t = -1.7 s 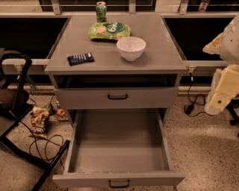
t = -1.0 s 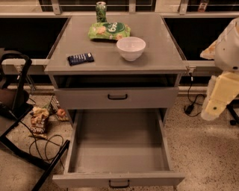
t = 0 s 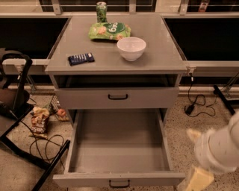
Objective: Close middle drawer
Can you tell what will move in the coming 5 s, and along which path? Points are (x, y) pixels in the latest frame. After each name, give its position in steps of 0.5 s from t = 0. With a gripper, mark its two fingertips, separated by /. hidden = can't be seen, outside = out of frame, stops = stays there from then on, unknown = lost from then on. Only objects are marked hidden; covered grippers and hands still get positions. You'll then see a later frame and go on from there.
grey drawer with black handle: (119, 144) (119, 144) (119, 144) (119, 144) (119, 144) (119, 144) (119, 144) (119, 144) (119, 141) (118, 137) (118, 131)
robot gripper: (188, 131)/(186, 190) (185, 156)/(181, 190) (182, 164)/(177, 190) (177, 170)/(172, 190) (166, 183)/(163, 190) (155, 190)/(155, 190) (149, 190)/(148, 190) (143, 190)/(143, 190) (141, 185)/(141, 186) (138, 177)/(138, 179) (136, 170)/(136, 172)

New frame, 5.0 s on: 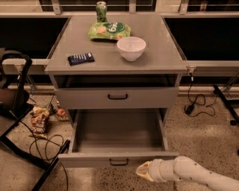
grey drawer with black handle: (118, 131) (118, 127) (118, 124) (118, 121) (118, 119) (118, 119) (118, 119) (118, 117) (118, 111) stops
robot gripper: (136, 170)/(136, 172) (134, 164)/(134, 166) (131, 155)/(131, 157) (128, 147)/(128, 149) (128, 143)/(128, 144) (128, 140)/(128, 142) (128, 140)/(128, 142) (130, 136)/(128, 146) (136, 126)/(128, 159) (132, 130)/(126, 154) (129, 134)/(126, 144)

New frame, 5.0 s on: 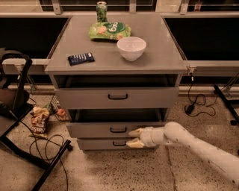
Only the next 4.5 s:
robot gripper: (129, 134)/(126, 144) (128, 131)/(127, 136) (126, 130)/(126, 132) (125, 128)/(125, 131) (125, 128)/(124, 131) (125, 127)/(124, 133) (125, 126)/(122, 140) (125, 128)/(123, 136) (126, 135)/(125, 137) (127, 139)/(127, 141)

